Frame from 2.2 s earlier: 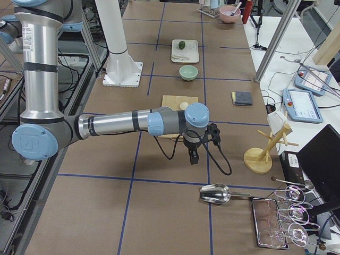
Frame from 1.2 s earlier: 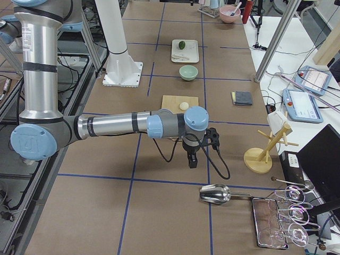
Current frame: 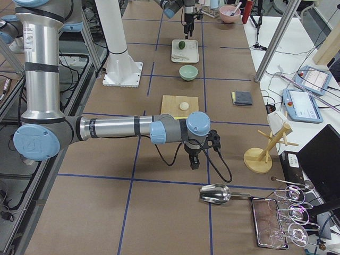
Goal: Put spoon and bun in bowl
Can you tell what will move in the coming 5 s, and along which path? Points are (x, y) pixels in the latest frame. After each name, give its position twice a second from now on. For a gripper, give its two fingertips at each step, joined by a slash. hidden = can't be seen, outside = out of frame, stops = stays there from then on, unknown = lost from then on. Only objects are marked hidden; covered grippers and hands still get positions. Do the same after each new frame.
white spoon: (180, 57) (180, 57) (180, 57) (180, 57) (180, 57) (182, 58) (186, 60) (191, 62) (192, 66) (193, 70) (193, 73)
robot's left gripper: (190, 37)/(186, 39) (190, 49)/(186, 54) (187, 54)/(183, 59) (185, 56)/(182, 61) (184, 58)/(182, 61) (183, 58)/(183, 59) (187, 59)/(187, 60) (196, 65)/(195, 65) (200, 68)/(199, 68) (197, 57)/(194, 61) (198, 44)/(194, 49)
robot's right gripper: (189, 148)/(192, 165) (189, 149)/(193, 167) (188, 151)/(192, 168) (188, 151)/(192, 168) (188, 149)/(191, 167) (188, 148)/(192, 165) (189, 144)/(193, 162) (188, 138)/(192, 155) (189, 129)/(192, 146) (187, 116)/(188, 132) (186, 102)/(186, 115)

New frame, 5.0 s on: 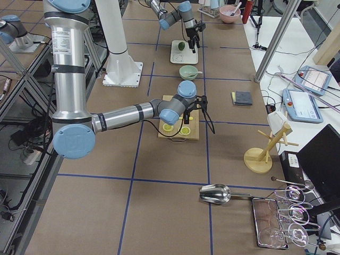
white bun: hidden hidden hidden (184, 105) (183, 101) (185, 87) (188, 68) (188, 68) (187, 70) stops
robot's left gripper: (198, 44)/(194, 49) (198, 40)/(193, 45) (198, 40)/(193, 45) (198, 39)/(193, 45) (198, 39)/(193, 45) (198, 35)/(193, 40) (200, 21)/(194, 27) (200, 18)/(195, 24) (200, 19)/(194, 24) (200, 13)/(194, 18) outside/(196, 4)
robot's right gripper: (187, 102)/(186, 116) (186, 99)/(185, 110) (184, 99)/(183, 109) (184, 100)/(183, 107) (182, 100)/(182, 101) (185, 85)/(185, 86) (187, 65)/(187, 66) (186, 65)/(186, 66) (186, 64)/(183, 72) (188, 79)/(184, 90) (191, 109)/(190, 122)

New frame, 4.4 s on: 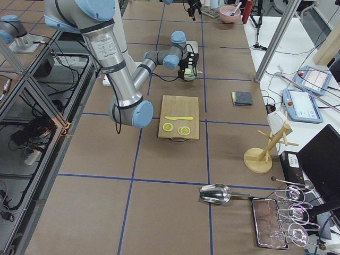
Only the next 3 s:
robot's left gripper: (200, 15)/(194, 20) (202, 2)/(196, 7) outside stops
robot's right gripper: (187, 73)/(183, 84) (192, 100)/(190, 113) (182, 134)/(182, 149) (179, 140)/(179, 157) (181, 142)/(181, 159) (184, 143)/(185, 159) (186, 140)/(187, 157)

